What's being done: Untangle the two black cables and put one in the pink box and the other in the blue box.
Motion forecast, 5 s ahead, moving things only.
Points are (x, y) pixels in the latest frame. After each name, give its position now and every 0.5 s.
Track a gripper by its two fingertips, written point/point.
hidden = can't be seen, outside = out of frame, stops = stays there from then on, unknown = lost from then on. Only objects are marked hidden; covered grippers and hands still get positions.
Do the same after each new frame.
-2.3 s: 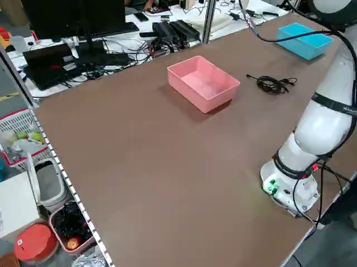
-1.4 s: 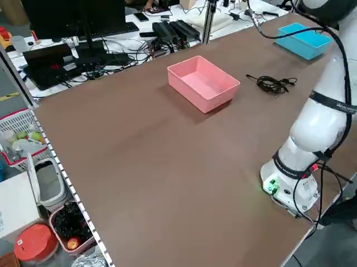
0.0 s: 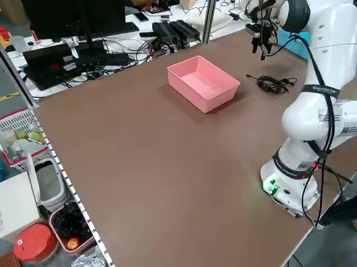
black cable bundle: (272, 85) (272, 85) (272, 85) (271, 81) (270, 76) (268, 71) (276, 61) (285, 51) stops
black robot gripper: (254, 53)/(263, 60) (256, 62)/(266, 67) (258, 72)/(269, 75) (258, 70)/(267, 72) (258, 65)/(264, 68) (257, 60)/(261, 63) (265, 51)/(268, 53) (273, 43)/(276, 45) stops

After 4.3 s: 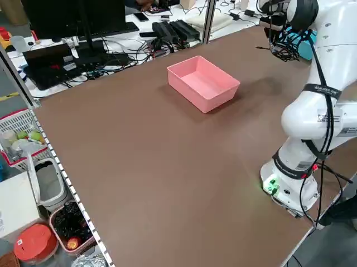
black cable bundle: (283, 51) (283, 52) (280, 53) (273, 56) (258, 64) (238, 75) (217, 87) (209, 91) stops
black robot gripper: (271, 43)/(274, 45) (270, 43)/(274, 45) (268, 44)/(271, 46) (262, 48)/(266, 49) (248, 53)/(252, 56) (229, 61)/(233, 64) (210, 68)/(214, 72) outside outside outside outside

